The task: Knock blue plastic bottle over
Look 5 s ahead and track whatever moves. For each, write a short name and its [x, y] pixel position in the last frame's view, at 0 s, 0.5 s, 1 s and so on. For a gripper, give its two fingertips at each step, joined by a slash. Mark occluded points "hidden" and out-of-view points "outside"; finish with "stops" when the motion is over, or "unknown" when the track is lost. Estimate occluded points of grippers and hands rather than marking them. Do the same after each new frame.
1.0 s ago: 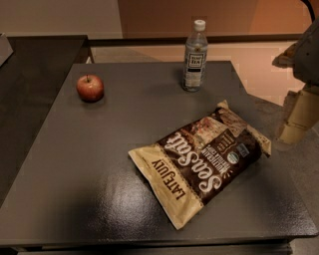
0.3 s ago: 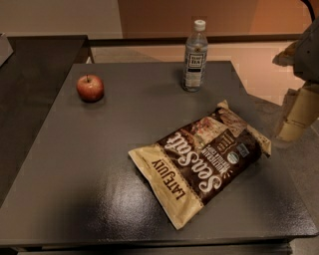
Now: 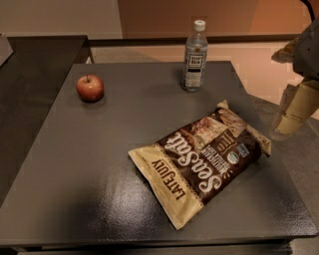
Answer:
robot gripper: [277, 137]/[273, 58] [270, 121]/[272, 51] [263, 103]/[272, 44] [251, 89]/[265, 41] [236, 84]/[252, 42] [221, 80]/[239, 42] [207, 80]/[227, 43] [195, 78]/[217, 42] [190, 75]/[211, 40] [188, 70]/[205, 39] [188, 66]/[202, 44]

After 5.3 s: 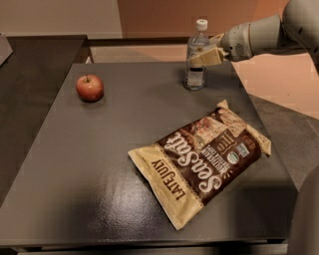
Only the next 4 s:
clear plastic bottle with white cap: [197, 58] [202, 59] [205, 61] [202, 62] [195, 66] [188, 69] [179, 75] [175, 81] [157, 78]
robot gripper: [188, 63]/[200, 47] [193, 66]/[204, 48] [194, 70]/[203, 50] [193, 73]/[198, 53] [188, 79]/[189, 57] [182, 84]/[182, 62] [176, 90]/[175, 68] [173, 96]/[171, 74] [182, 116]/[156, 61]

